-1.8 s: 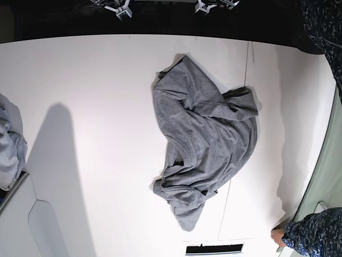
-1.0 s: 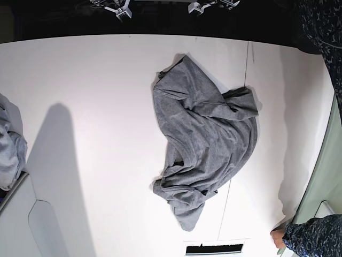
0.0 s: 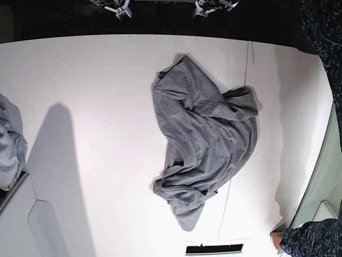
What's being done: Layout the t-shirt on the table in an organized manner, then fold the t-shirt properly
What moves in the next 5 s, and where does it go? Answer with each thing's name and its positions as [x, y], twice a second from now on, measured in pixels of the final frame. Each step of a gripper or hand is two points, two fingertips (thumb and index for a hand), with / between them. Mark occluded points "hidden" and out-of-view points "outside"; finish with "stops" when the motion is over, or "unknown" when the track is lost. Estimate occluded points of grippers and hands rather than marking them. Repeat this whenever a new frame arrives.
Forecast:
grey t-shirt: [203, 139] [203, 139] [203, 139] [203, 139] [203, 139] [203, 139] [203, 139] [203, 139] [203, 139] [204, 139] [166, 143]
human hand: [270, 234]/[278, 251] [270, 235]/[277, 252] [269, 236]/[273, 252] [276, 192]/[281, 208] outside outside outside outside outside outside outside
robot's left gripper: outside outside outside [187, 4]/[186, 4] [199, 33]/[199, 33] [209, 20]/[208, 20] [221, 40]/[220, 40] [253, 96]/[241, 91] [256, 116]/[245, 113] [247, 112]/[240, 109] [249, 116]/[244, 113]
robot's right gripper: [133, 2]/[133, 3] [133, 4]/[133, 4] [127, 2]/[127, 2] [121, 2]/[121, 2] [117, 4]/[116, 4] [114, 21]/[113, 22] [110, 59]/[110, 60] [130, 123]/[114, 127] [176, 138]/[161, 140] [184, 140]/[183, 140] [142, 170]/[140, 170]

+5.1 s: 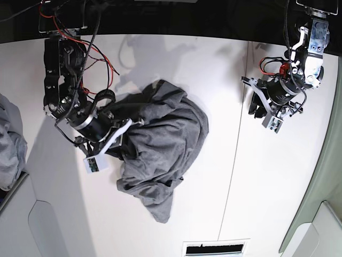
grey t-shirt: [159, 143] [165, 125] [163, 123] [164, 123] [166, 124] [163, 119] [166, 118] [143, 125] [109, 127] [90, 124] [89, 124]
robot's left gripper: [249, 117]/[241, 113] [230, 151]/[218, 144] [170, 118]/[160, 105] [143, 114]/[131, 102] [140, 103]/[140, 102] [134, 80]/[133, 79] [133, 80]/[132, 79] [132, 96]/[131, 94] [60, 47]/[59, 46] [63, 44]/[61, 23] [132, 97]/[123, 79]
robot's right gripper: [134, 160]/[132, 161] [153, 90]/[141, 94] [137, 118]/[124, 122] [98, 153]/[85, 152] [98, 150]/[87, 148] [114, 157]/[101, 152] [139, 146]/[137, 146] [108, 183]/[106, 183] [30, 166]/[29, 165] [26, 150]/[13, 144] [81, 117]/[69, 113]

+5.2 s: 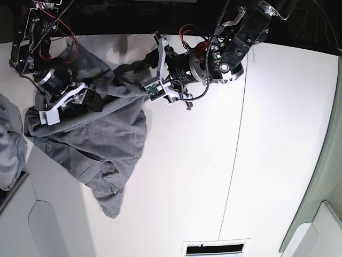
grey t-shirt: [89, 124] [89, 125] [89, 126] [82, 123] [73, 120] [66, 117] stops
robot's left gripper: [138, 87]/[129, 70] [167, 107]/[156, 92] [169, 113]/[157, 99] [158, 110]/[147, 94] [124, 112]/[111, 93] [114, 119]/[100, 102] [106, 127]/[92, 113] [87, 128]/[87, 128] [65, 153]/[64, 153] [105, 132]/[90, 117] [99, 133]/[88, 116]
robot's right gripper: [99, 114]/[86, 112] [129, 100]/[113, 106] [127, 97]/[125, 98] [52, 141]/[51, 141] [1, 111]/outside [11, 93]/outside [13, 85]/outside [16, 86]/[1, 81] [15, 86]/[1, 81] [17, 87]/[3, 82] [21, 85]/[7, 80]

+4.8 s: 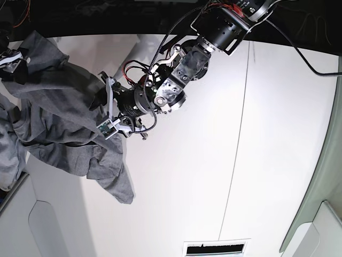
grey t-shirt: [66, 117] [65, 117] [76, 121] [113, 122] [143, 120] [145, 121] [150, 120] [131, 119] [127, 119] [128, 121] [130, 124]
robot's left gripper: [95, 127]/[82, 110] [91, 131]/[86, 121] [94, 152]/[93, 152] [142, 176]/[142, 175] [136, 154]/[136, 153] [152, 149]/[152, 148] [155, 151]/[154, 150] [191, 153]/[191, 152] [139, 144]/[133, 123] [183, 155]/[173, 135] [178, 123]/[168, 106]
robot's right gripper: [21, 85]/[7, 80] [21, 85]/[7, 80] [20, 86]/[6, 81] [21, 89]/[7, 83] [66, 125]/[53, 120] [116, 138]/[101, 133] [119, 138]/[118, 138] [42, 142]/[41, 142] [37, 137]/[36, 137] [74, 138]/[62, 137] [127, 93]/[113, 98]

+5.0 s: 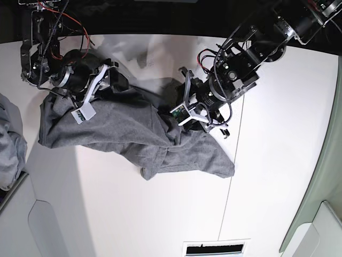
grey t-shirt: [130, 124] [140, 132] [145, 130] [146, 124] [145, 122] [145, 122] [144, 121] [144, 121] [145, 123] stops
robot's left gripper: [178, 123]/[168, 106] [187, 146]/[186, 144] [226, 170]/[225, 169] [199, 170]/[197, 167] [229, 162]/[224, 151] [228, 138]/[218, 121] [208, 113]/[207, 112] [253, 141]/[253, 140] [251, 166]/[243, 153] [207, 99]/[197, 86] [210, 97]/[198, 91]
robot's right gripper: [127, 93]/[113, 98] [125, 88]/[116, 92] [87, 114]/[86, 114] [73, 115]/[72, 115] [75, 114]/[68, 115] [78, 117]/[70, 118] [78, 115]/[70, 116] [57, 126]/[57, 127] [61, 141]/[49, 143] [30, 108]/[17, 107] [39, 85]/[26, 82]

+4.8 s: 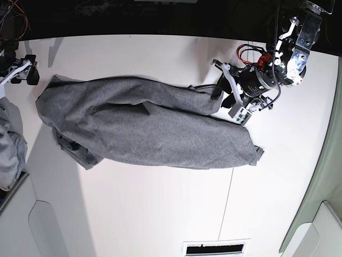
grey t-shirt: [146, 124] [147, 124] [148, 124] [149, 124] [149, 129] [150, 126] [151, 120] [154, 112] [157, 103] stops
robot's left gripper: [216, 105]/[205, 97] [216, 101]/[204, 96] [230, 113]/[218, 109] [209, 94]/[203, 91] [231, 114]/[230, 113] [259, 131]/[258, 130] [273, 95]/[272, 93] [283, 75]/[274, 66] [288, 117]/[278, 110] [266, 140]/[257, 140] [242, 156]/[238, 156]
robot's right gripper: [35, 87]/[20, 85] [44, 89]/[32, 85] [61, 95]/[49, 92] [63, 99]/[63, 99] [50, 107]/[49, 107] [17, 129]/[16, 129] [9, 101]/[9, 101] [19, 94]/[6, 94] [26, 146]/[14, 143] [90, 145]/[78, 145] [89, 141]/[89, 141]

